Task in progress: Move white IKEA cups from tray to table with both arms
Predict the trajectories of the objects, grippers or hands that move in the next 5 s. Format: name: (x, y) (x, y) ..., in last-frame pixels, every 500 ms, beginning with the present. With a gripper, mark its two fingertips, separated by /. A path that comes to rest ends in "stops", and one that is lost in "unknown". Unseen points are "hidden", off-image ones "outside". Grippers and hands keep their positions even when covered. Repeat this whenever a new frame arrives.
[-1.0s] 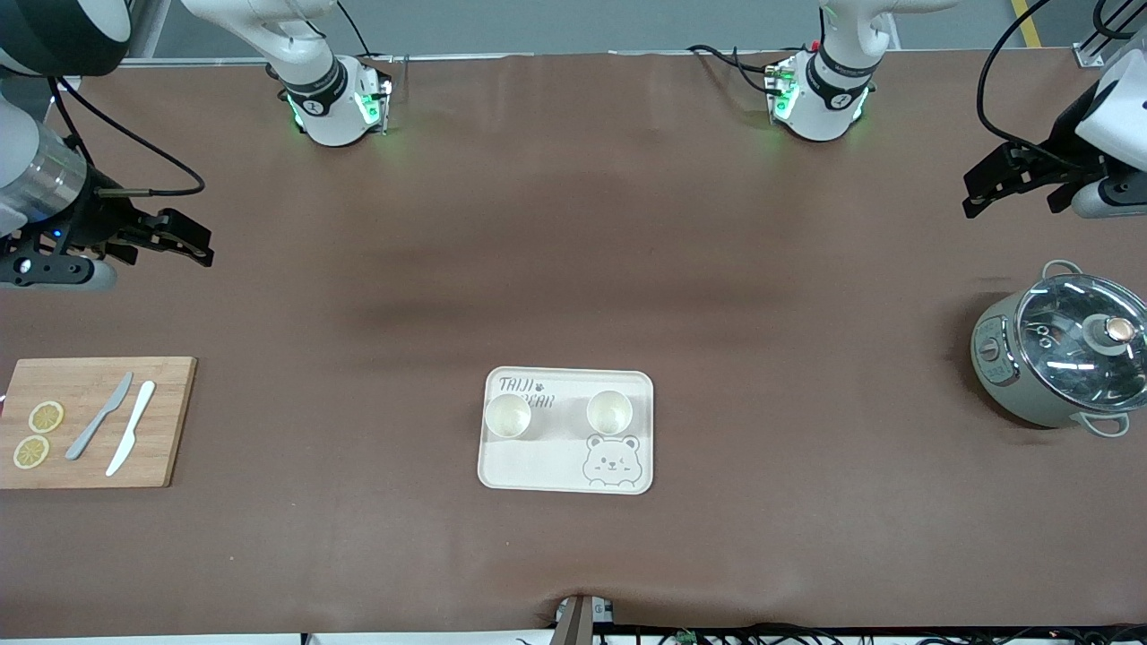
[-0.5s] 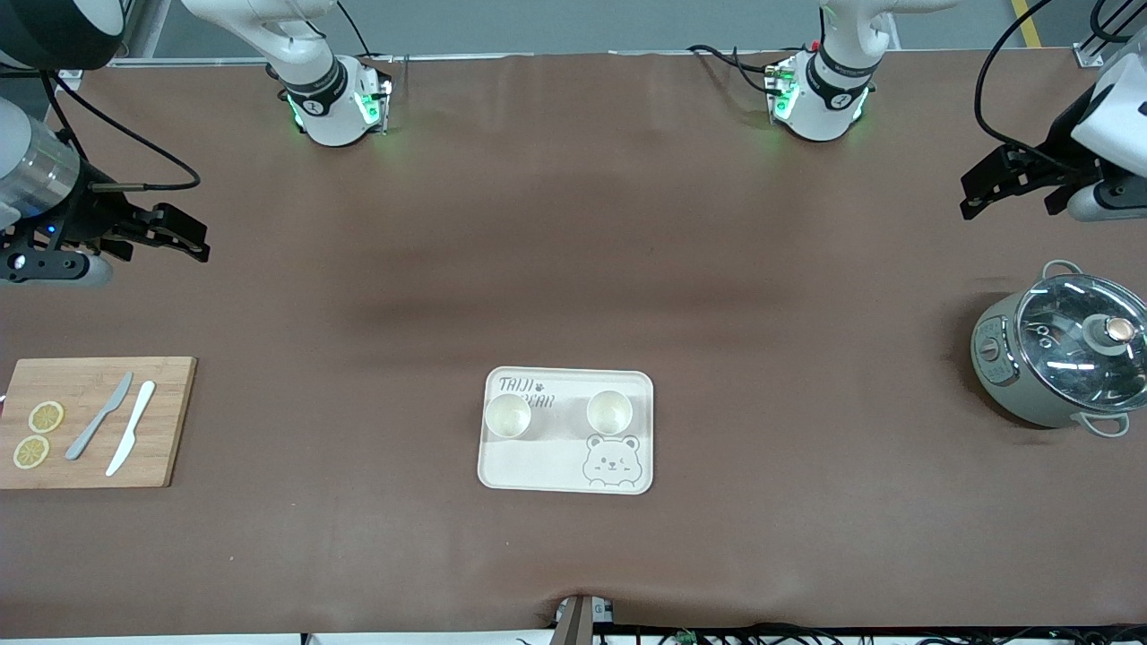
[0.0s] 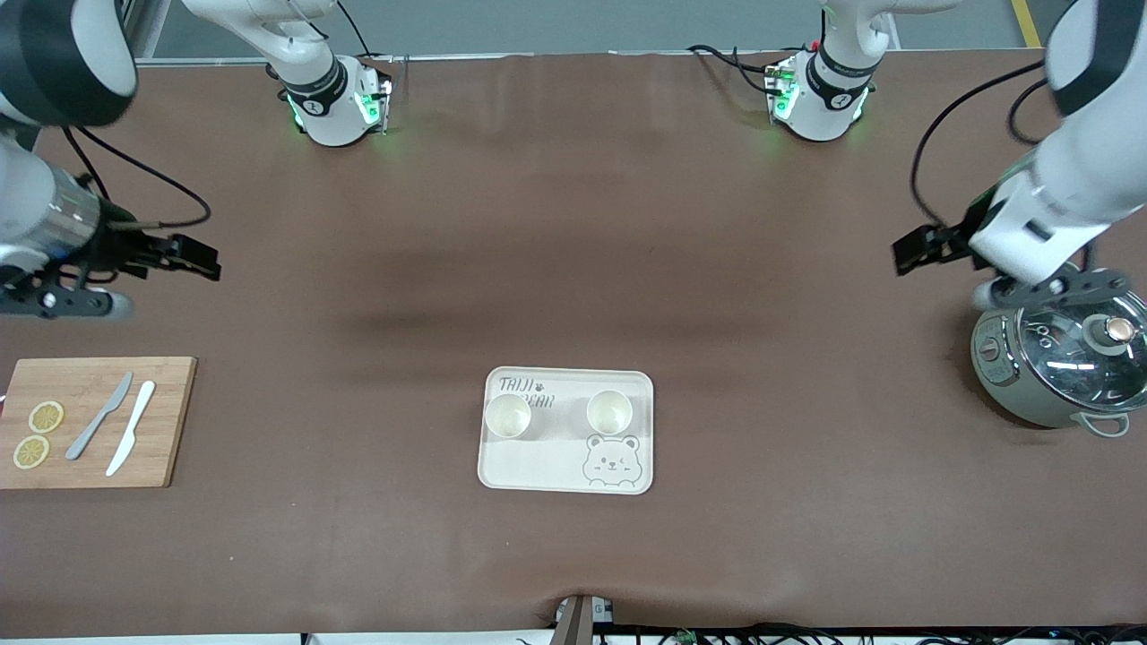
white cup: (507, 416) (507, 416) (507, 416) (507, 416) (507, 416) (507, 416) (508, 414) (497, 402) (436, 375) (338, 350) (270, 341)
white cup: (609, 412) (609, 412) (609, 412) (609, 412) (609, 412) (628, 408) (693, 387) (784, 354) (830, 329) stops
robot's left gripper: (901, 269)/(972, 263) (755, 343)/(814, 327) (658, 416)/(707, 396) (620, 408)/(654, 395) (622, 402)/(635, 398) (630, 408)/(632, 408) (712, 386)/(715, 385) (821, 350)/(823, 350) (845, 332)/(847, 332) (845, 322)/(849, 323) (849, 339)/(889, 342)
robot's right gripper: (151, 272)/(217, 273) (193, 289)/(255, 291) (268, 305)/(325, 318) (371, 324)/(421, 341) (444, 348)/(489, 370) (470, 370)/(511, 393) (485, 391)/(502, 402) (491, 395)/(492, 395) (410, 368)/(411, 369) (317, 341)/(318, 341) (227, 339)/(228, 339)

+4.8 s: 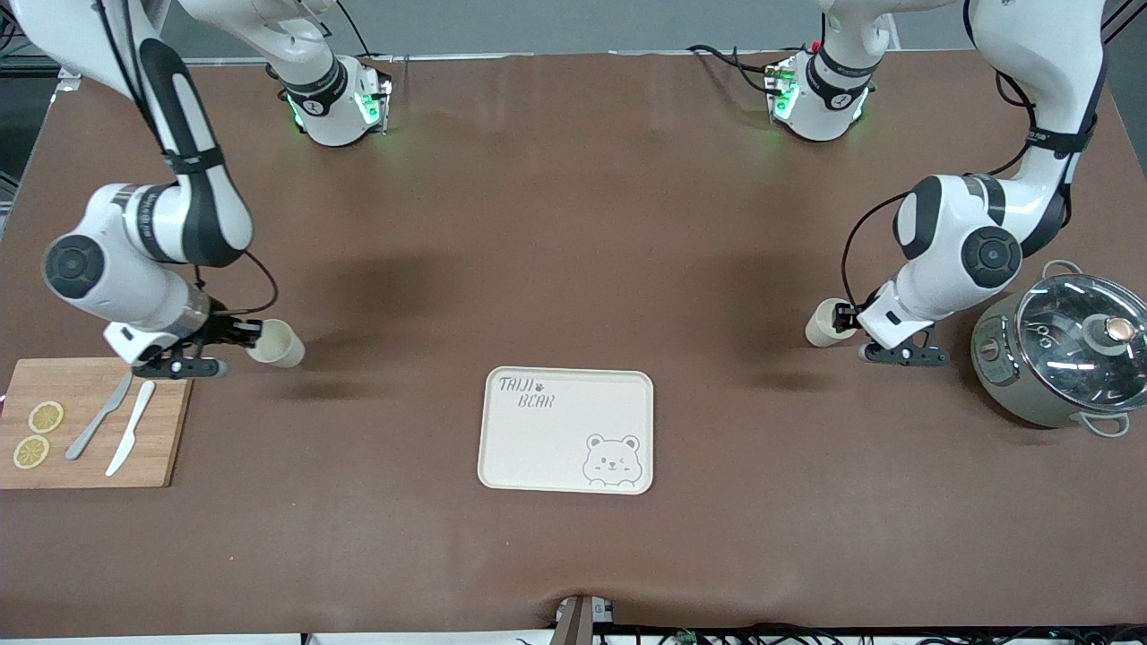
robot's left gripper: (840, 330)/(867, 332) (894, 339)/(952, 341) (973, 329)/(1040, 326) (969, 280)/(1044, 280) (958, 261)/(1033, 262) (949, 259)/(1023, 261) (933, 257)/(1007, 260) (927, 246)/(1002, 250) (937, 244)/(1014, 248) stops
robot's right gripper: (248, 342)/(249, 342) (234, 337)/(235, 337) (231, 336)/(253, 336) (168, 348)/(222, 344) (113, 338)/(181, 327) (60, 272)/(133, 261) (82, 232)/(151, 234) (68, 222)/(139, 222) (52, 217)/(126, 216) stops

